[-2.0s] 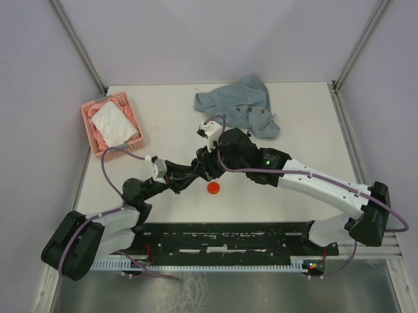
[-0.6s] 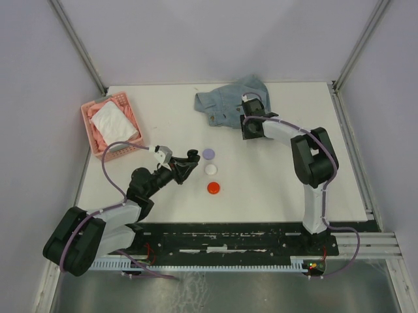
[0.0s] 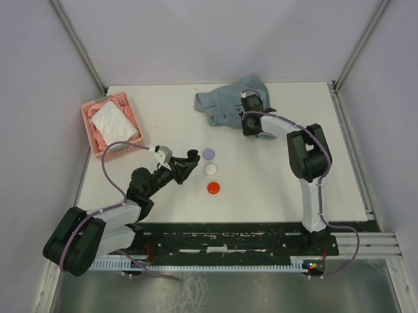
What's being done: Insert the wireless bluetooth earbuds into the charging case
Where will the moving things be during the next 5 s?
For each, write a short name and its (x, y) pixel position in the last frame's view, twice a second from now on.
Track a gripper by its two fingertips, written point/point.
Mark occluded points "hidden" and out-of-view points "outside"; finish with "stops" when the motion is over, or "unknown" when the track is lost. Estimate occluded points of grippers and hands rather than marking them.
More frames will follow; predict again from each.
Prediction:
robot's right gripper: (247, 134)/(249, 134) (240, 155)/(242, 155) (237, 174)/(242, 172) (245, 174)/(252, 170) (251, 166)/(258, 163) (244, 165)/(252, 166) (243, 168)/(248, 169) (238, 170)/(243, 171) (239, 173)/(243, 173) (239, 171)/(242, 171) (238, 167)/(241, 167)

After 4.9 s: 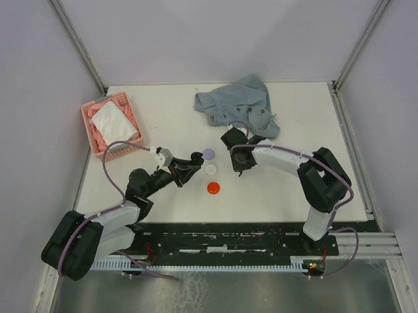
robot's right gripper: (239, 169)/(242, 169) (231, 151)/(233, 150) (210, 153)/(212, 152) (196, 155)/(199, 153) (196, 156)/(198, 154) (195, 160)/(197, 158) (194, 163)/(198, 158) (197, 160)/(210, 148) (197, 160)/(211, 148) (207, 155)/(221, 144) (216, 155)/(229, 140)

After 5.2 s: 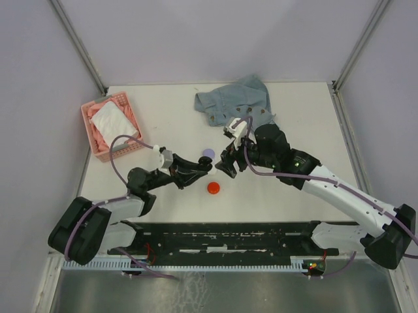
black round charging case: (205, 163) (214, 159) (215, 160) (212, 157) (199, 167) (198, 175) stops
robot's left gripper: (206, 167)/(207, 171) (214, 163)/(215, 167) (216, 162)/(216, 166) (213, 160)/(215, 162) (200, 171)/(202, 170) (197, 182)/(200, 181) (188, 180)/(198, 176) (157, 161)/(175, 154) (127, 151)/(149, 147) (123, 152)/(146, 150) (122, 152)/(145, 150)
robot's right gripper: (216, 165)/(226, 149) (214, 171)/(219, 155) (214, 175)/(218, 159) (218, 169)/(225, 153) (232, 170)/(245, 159) (238, 167)/(254, 158) (243, 164)/(260, 156) (264, 159)/(287, 156) (284, 155)/(309, 158) (286, 154)/(312, 157) (287, 154)/(312, 157)

